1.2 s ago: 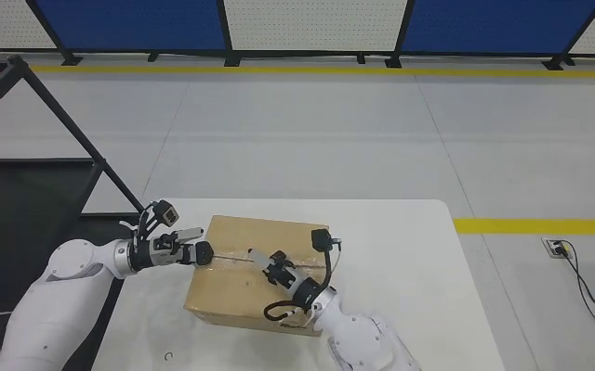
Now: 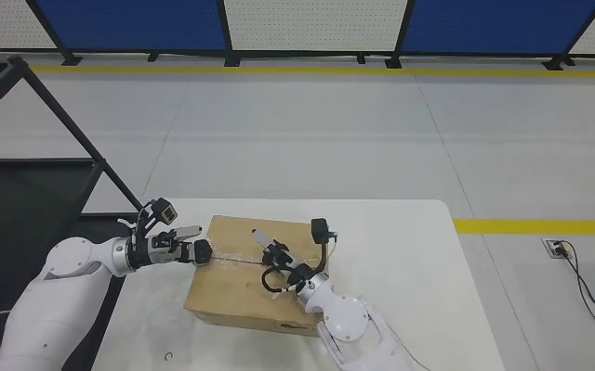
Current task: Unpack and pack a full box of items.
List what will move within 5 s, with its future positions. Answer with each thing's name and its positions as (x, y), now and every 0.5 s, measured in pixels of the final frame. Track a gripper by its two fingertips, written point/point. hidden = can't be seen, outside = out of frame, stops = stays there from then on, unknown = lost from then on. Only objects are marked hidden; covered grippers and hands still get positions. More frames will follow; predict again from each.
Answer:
robot's left gripper: (211, 251)/(198, 227) (209, 247)/(197, 223) (206, 241)/(192, 217) (184, 225)/(161, 202) (179, 230)/(154, 208) (178, 228)/(152, 205) (163, 232)/(131, 211) (160, 238)/(126, 217) (167, 240)/(134, 220) (178, 240)/(149, 219) (185, 239)/(159, 218)
robot's right gripper: (254, 231)/(272, 252) (305, 232)/(313, 255) (342, 235)/(342, 260) (304, 241)/(309, 259) (298, 237)/(306, 261) (279, 239)/(290, 262) (224, 241)/(244, 265) (192, 234)/(216, 257) (201, 228)/(223, 252) (260, 230)/(270, 252) (322, 237)/(323, 260)

